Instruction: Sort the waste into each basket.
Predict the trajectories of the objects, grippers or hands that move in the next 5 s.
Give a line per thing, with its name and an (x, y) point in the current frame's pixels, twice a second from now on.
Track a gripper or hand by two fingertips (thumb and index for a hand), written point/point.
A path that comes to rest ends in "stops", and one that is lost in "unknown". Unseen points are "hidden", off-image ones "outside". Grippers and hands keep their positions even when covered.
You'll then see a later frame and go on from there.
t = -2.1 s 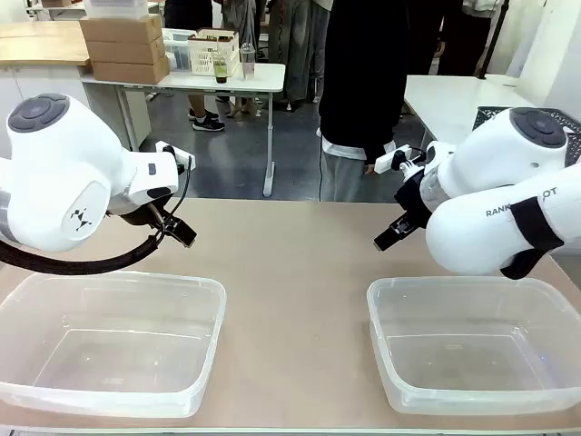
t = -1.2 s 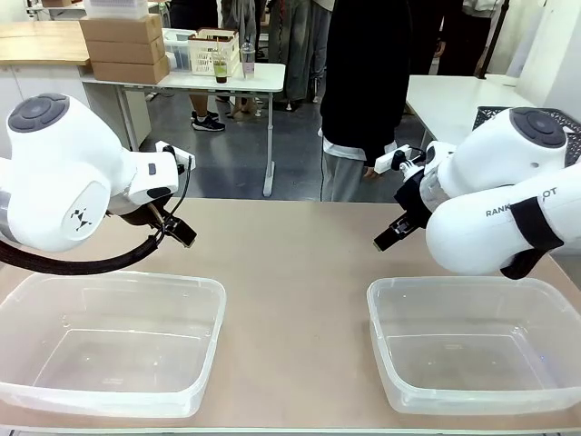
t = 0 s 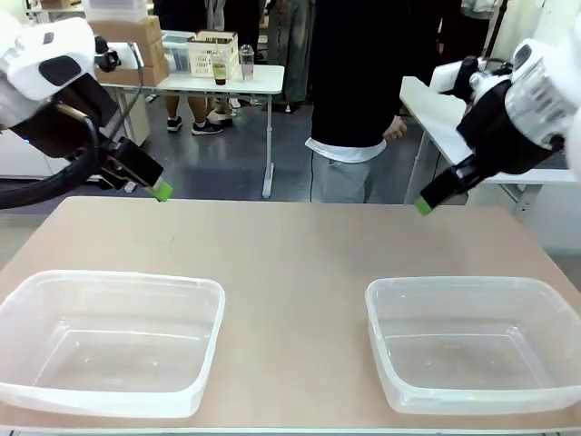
dark grey perforated basket: (537, 135) (537, 135) (515, 171) (497, 224) stops
crushed black Pepsi can: hidden hidden hidden (502, 221) (502, 221) (500, 225) (498, 229) (495, 227) (493, 224) (490, 222) (487, 220)
crushed red can: hidden hidden (543, 177) (494, 237) (492, 234) (489, 217) (486, 200) (488, 204) (490, 207) (492, 211) (495, 215)
crushed red can: hidden hidden (561, 181) (519, 241) stops
crushed clear plastic bottle: hidden (522, 121) (491, 161) (474, 207) (473, 208) (469, 212) (466, 216) stops
hand on the left: outside (385, 143)/(379, 152) (356, 153)/(352, 163) (350, 165)/(348, 175) (346, 183)/(342, 193) (418, 196)/(413, 207) (491, 210)/(485, 221) (488, 204)/(481, 216) (485, 199)/(477, 211) (481, 194)/(473, 207) (478, 188)/(469, 202)
hand on the right: (394, 137)/(404, 134) (499, 108)/(509, 104) (516, 142)/(528, 137) (515, 184)/(531, 184) (520, 160)/(535, 178) (512, 185)/(529, 207) (504, 209)/(524, 237) (501, 204)/(521, 231) (498, 200)/(518, 224) (496, 195)/(516, 218) (493, 191)/(513, 211)
robot's left gripper: (165, 194)/(126, 181) (85, 148)/(73, 184) (39, 116)/(38, 170) (40, 114)/(40, 170) (37, 114)/(37, 170) (17, 148)/outside outside outside outside outside outside
robot's right gripper: (465, 188)/(425, 208) (537, 138)/(530, 110) outside outside outside (507, 145)/(511, 95) (321, 215)/(288, 188) (300, 233)/(265, 212) (267, 260)/(216, 240) (267, 260)/(216, 240) (253, 270)/(195, 247)

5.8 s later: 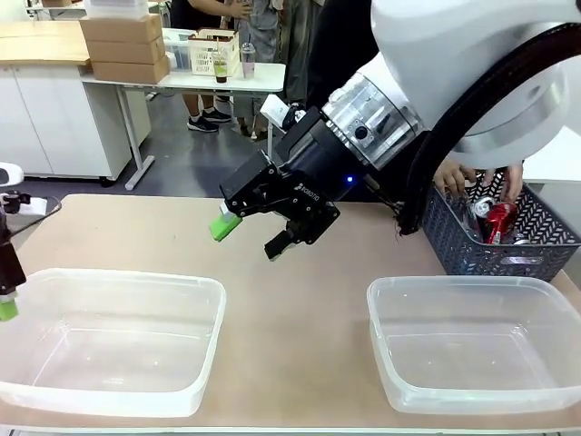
clear plastic tub: (109, 342) (109, 342) (109, 342) (109, 342) (109, 342) (109, 342) (105, 340) (110, 327) (133, 297) (145, 289) (189, 281)
crushed black Pepsi can: (482, 216) hidden hidden hidden hidden hidden hidden hidden (486, 218) (490, 223) (492, 230)
crushed red can: (498, 221) hidden hidden hidden hidden hidden hidden (478, 213) hidden (478, 211) (477, 217)
crushed clear plastic bottle: (466, 218) (499, 226) (519, 231) hidden hidden (517, 233) (513, 233) (505, 231) (500, 224) (506, 223) (512, 228)
hand on the left: (473, 180)/(462, 194) (492, 205)/(481, 220) (504, 221)/(493, 235) outside outside (483, 204)/(472, 212) (487, 200)/(473, 209) (479, 196)/(468, 205) (480, 193)/(474, 208) outside outside
hand on the right: (488, 183)/(508, 201) outside outside outside outside (496, 197)/(503, 199) (497, 196)/(510, 199) (493, 198)/(505, 208) (489, 189)/(494, 205) (490, 196)/(499, 203) (490, 196)/(503, 205)
robot's left gripper: (1, 322)/outside (14, 319)/outside (14, 317)/outside (15, 327)/outside (23, 346)/outside (23, 339)/outside (9, 336)/outside (7, 327)/(5, 327) (43, 284)/(40, 285) (39, 296)/(37, 296) (81, 284)/(78, 285)
robot's right gripper: (266, 260)/(214, 238) (224, 368)/(152, 358) (216, 379)/(144, 379) (230, 353)/(168, 347) (251, 342)/(195, 334) (223, 370)/(182, 364) (212, 364)/(200, 362) (217, 350)/(214, 349) (279, 314)/(275, 314) (275, 313)/(271, 313) (319, 281)/(315, 281)

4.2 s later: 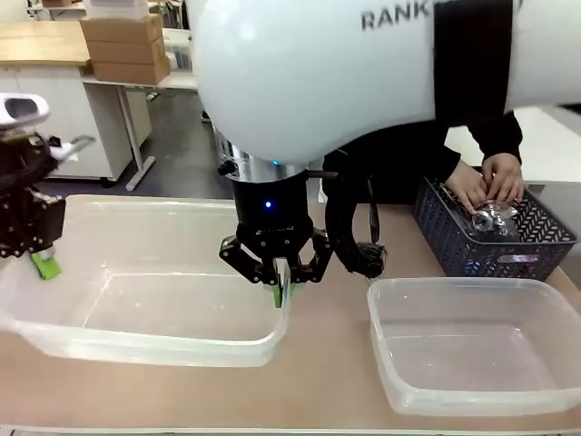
clear plastic tub: (145, 282) (145, 293) (218, 273) (271, 257) stops
crushed black Pepsi can: (486, 218) (493, 226) (491, 232) (491, 236) hidden hidden hidden hidden (273, 170) (268, 246) (251, 265)
crushed red can: hidden (478, 211) (476, 221) (470, 207) (472, 218) (478, 219) (479, 208) (482, 203) (485, 201) (481, 200) (427, 208)
crushed red can: hidden hidden hidden hidden (490, 230) (497, 231) hidden hidden (470, 214) stops
crushed clear plastic bottle: (499, 221) (510, 224) (512, 230) (518, 228) (503, 226) (508, 233) (499, 201) (500, 204) (505, 224) (499, 227) (499, 227)
hand on the left: (485, 193)/(480, 211) outside (479, 200)/(482, 216) (450, 176)/(445, 185) (483, 198)/(478, 215) (489, 202)/(482, 216) outside outside (282, 169)/(251, 175) (281, 217)/(254, 231) outside
hand on the right: (488, 183)/(491, 199) (491, 204)/(504, 205) (489, 191)/(502, 205) (482, 212)/(508, 227) (494, 189)/(512, 203) (497, 197)/(517, 223) outside outside (502, 188)/(516, 197) (494, 185)/(505, 195) outside
robot's left gripper: (47, 278)/(45, 279) (45, 295)/(43, 295) (112, 278)/(109, 279) (170, 258)/(167, 259) stops
robot's right gripper: (284, 305)/(280, 305) (284, 307)/(280, 307) (341, 271)/(338, 271) (375, 268)/(371, 268) stops

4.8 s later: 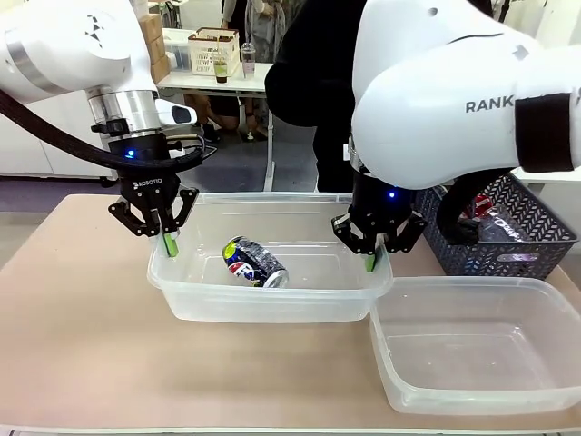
clear plastic tub: (270, 257) (270, 257) (270, 257) (270, 257) (270, 257) (270, 257) (270, 257) (270, 257) (282, 221) (288, 198) (287, 201)
crushed black Pepsi can: (255, 263) (244, 269) (238, 272) (236, 277) (236, 277) (236, 277) (231, 280) (231, 280) (246, 240) (254, 213) (252, 216)
crushed red can: (476, 205) (354, 212) (275, 230) (267, 272) (265, 272) (263, 272) (253, 272) (253, 272) (267, 232) (275, 205) (273, 208)
crushed red can: (471, 213) hidden hidden hidden (334, 127) (294, 246) (320, 264) (318, 266) (325, 230) (327, 206) (325, 208)
hand on the left: outside outside (297, 179)/(231, 201) outside (338, 114)/(318, 143) (291, 208)/(271, 221) (294, 156)/(278, 167) (255, 135)/(261, 172) (241, 142)/(259, 183) (233, 142)/(257, 187) (234, 144)/(256, 189)
hand on the right: outside outside (478, 210)/(487, 211) outside outside outside outside outside outside (355, 150)/(327, 187) (355, 153)/(327, 190)
robot's left gripper: (172, 256)/(169, 256) (172, 256)/(169, 256) (172, 256)/(169, 256) (172, 256)/(169, 256) (172, 256)/(169, 256) (172, 256)/(169, 256) (172, 256)/(169, 256) (171, 256)/(169, 257) (196, 218)/(194, 218) (214, 194)/(212, 194) (210, 197)/(208, 197)
robot's right gripper: (375, 269)/(372, 269) (375, 269)/(372, 269) (375, 269)/(372, 269) (375, 269)/(372, 269) (375, 269)/(372, 269) (375, 269)/(372, 269) (375, 269)/(372, 269) (375, 269)/(372, 269) (375, 228)/(372, 228) (371, 211)/(368, 211) (370, 211)/(368, 211)

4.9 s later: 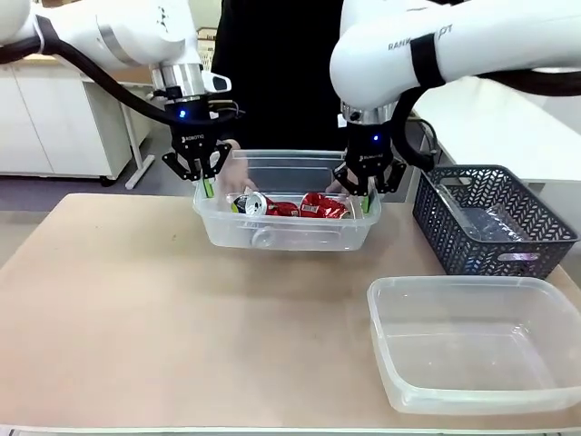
clear plastic tub: (287, 201) (287, 201) (287, 201) (287, 201) (286, 202) (283, 202) (280, 199) (275, 190) (258, 185) (189, 197) (121, 209)
crushed black Pepsi can: (252, 216) (252, 216) (252, 216) (252, 216) (251, 217) (249, 217) (246, 213) (243, 201) (231, 192) (187, 192) (143, 193)
crushed red can: (273, 208) (273, 208) (273, 208) (273, 208) (272, 208) (269, 209) (266, 206) (263, 195) (248, 192) (190, 214) (131, 236)
crushed red can: (325, 208) (325, 208) (325, 208) (325, 209) (324, 209) (321, 210) (317, 206) (315, 198) (296, 192) (216, 200) (136, 209)
hand on the left: (234, 144)/(256, 189) (234, 144)/(256, 189) (234, 147)/(256, 189) (234, 149)/(257, 190) (232, 150)/(256, 190) (229, 152)/(254, 191) (220, 154)/(245, 188) (203, 156)/(224, 178) (181, 158)/(198, 170) (138, 160)/(156, 173) (95, 162)/(113, 176)
hand on the right: (355, 153)/(327, 190) (355, 153)/(327, 190) (355, 153)/(328, 191) (356, 153)/(329, 192) (354, 154)/(328, 193) (349, 155)/(325, 193) (345, 153)/(323, 191) (344, 148)/(322, 186) (342, 147)/(324, 183) (343, 166)/(337, 190) (344, 185)/(349, 197)
robot's left gripper: (209, 197)/(207, 197) (210, 197)/(208, 198) (226, 191)/(191, 196) (232, 167)/(190, 174) (214, 152)/(171, 162) (215, 152)/(171, 162) (215, 152)/(172, 163) (183, 131)/(139, 149) (127, 101)/(98, 142) (155, 110)/(121, 147) (305, 174)/(245, 207)
robot's right gripper: (369, 211)/(367, 211) (370, 211)/(368, 211) (387, 205)/(352, 209) (393, 184)/(349, 186) (399, 170)/(352, 162) (398, 171)/(350, 163) (398, 170)/(350, 162) (485, 149)/(435, 114) (547, 158)/(515, 97) (530, 161)/(489, 106) outside

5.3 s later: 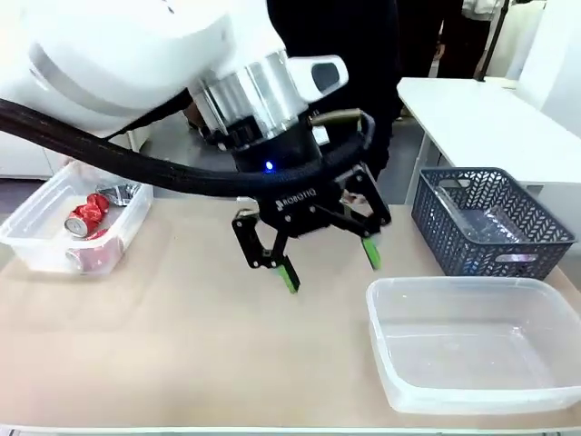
clear plastic tub: (481, 345) (481, 345) (481, 345) (481, 345) (481, 345) (481, 345) (482, 345) (489, 344) (465, 324) (419, 291) (374, 258)
crushed clear plastic bottle: (495, 226) (495, 226) (495, 226) (497, 223) (503, 214) (489, 224) (485, 225) (492, 229) (496, 231) (499, 231) (501, 231)
hand on the left: (69, 163)/(87, 178) outside outside (492, 175)/(486, 192) (515, 216)/(514, 235) (499, 198)/(505, 219) (505, 204)/(501, 220) (511, 217)/(504, 232) outside outside outside
hand on the right: (345, 196)/(357, 202) (350, 193)/(361, 201) outside (478, 201)/(513, 212) (498, 197)/(510, 200) (492, 187)/(509, 213) (482, 178)/(499, 202) (485, 177)/(505, 204) outside outside outside
robot's left gripper: (378, 256)/(302, 279) (381, 256)/(305, 279) (431, 347)/(354, 358) (413, 355)/(349, 365) (418, 357)/(354, 368) (420, 312)/(366, 326) (416, 342)/(383, 351) (407, 338)/(389, 343) (395, 341)/(393, 342) (389, 332)/(387, 332) (296, 258)/(293, 259)
robot's right gripper: outside outside outside outside/(579, 319) outside outside/(577, 340) outside/(579, 354) outside outside outside (513, 272)/(510, 271)

